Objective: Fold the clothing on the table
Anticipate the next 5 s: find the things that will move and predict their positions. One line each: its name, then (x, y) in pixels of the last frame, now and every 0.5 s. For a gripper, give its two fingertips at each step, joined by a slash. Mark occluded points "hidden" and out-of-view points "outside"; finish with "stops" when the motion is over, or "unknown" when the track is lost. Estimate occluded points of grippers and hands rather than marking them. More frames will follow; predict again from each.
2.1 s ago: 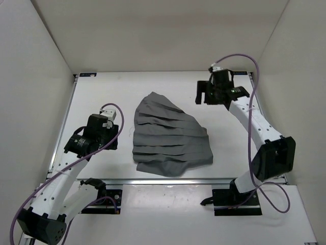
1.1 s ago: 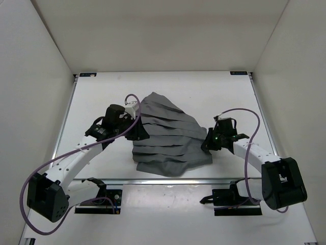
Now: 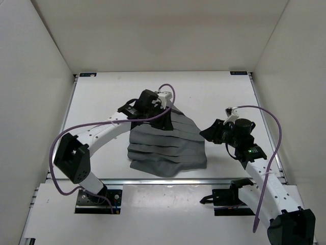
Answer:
grey pleated skirt: (165, 139) (165, 139) (165, 139) (165, 139) (164, 139) (161, 138) (153, 143) (149, 151) (148, 151) (154, 139) (158, 121)
robot's left gripper: (167, 127)/(174, 129) (186, 134)/(192, 144) (194, 129)/(198, 143) (200, 137)/(201, 152) (200, 142)/(200, 142) (192, 126)/(192, 126) (159, 132)/(159, 132) (151, 155)/(151, 155) (150, 155)/(150, 155) (141, 133)/(141, 133) (125, 89)/(125, 89)
robot's right gripper: (201, 133)/(204, 133) (214, 132)/(217, 134) (219, 128)/(223, 130) (222, 125)/(226, 128) (222, 126)/(226, 129) (217, 126)/(220, 128) (202, 129)/(207, 132) (189, 147)/(196, 150) (184, 156)/(187, 156) (191, 130)/(191, 130) (211, 84)/(211, 84)

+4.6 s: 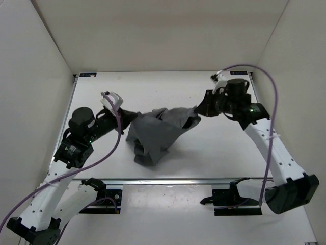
grey pleated skirt: (158, 132) (158, 118) (161, 91) (164, 85) (161, 110) (161, 110) (161, 112) (165, 128) (168, 138) (172, 139) (173, 138)
robot's left gripper: (137, 114)/(137, 114) (126, 80)/(126, 80) (127, 39)/(127, 39) (127, 125)/(136, 125) (124, 147)/(133, 143) (129, 143)/(138, 138) (133, 138)/(133, 138) (128, 147)/(128, 147) (130, 135)/(130, 135) (130, 114)/(137, 109) (124, 141)/(133, 137)
robot's right gripper: (195, 111)/(195, 111) (207, 78)/(207, 78) (211, 55)/(211, 55) (195, 129)/(197, 130) (196, 139)/(204, 143) (193, 136)/(199, 139) (197, 139)/(197, 139) (205, 147)/(205, 148) (210, 145)/(210, 145) (211, 127)/(216, 131) (216, 137)/(225, 143)

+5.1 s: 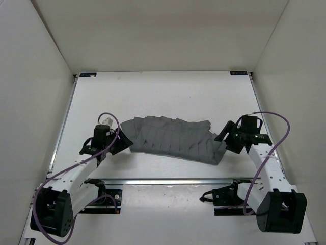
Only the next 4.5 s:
grey pleated skirt: (173, 138) (171, 138) (168, 139) (169, 137) (172, 131) (167, 124) (163, 126) (160, 126) stops
robot's left gripper: (124, 147)/(133, 143) (133, 148)/(135, 147) (129, 148)/(129, 148) (128, 151)/(128, 151) (141, 144)/(141, 144) (146, 138)/(146, 138) (145, 139)/(145, 139) (136, 139)/(141, 135) (122, 139)/(127, 134) (119, 141)/(128, 136)
robot's right gripper: (215, 140)/(224, 146) (212, 150)/(221, 157) (210, 155)/(218, 162) (205, 160)/(205, 160) (221, 130)/(221, 130) (175, 116)/(175, 116) (148, 129)/(148, 129) (151, 125)/(153, 125) (147, 138)/(147, 138) (155, 125)/(158, 124)

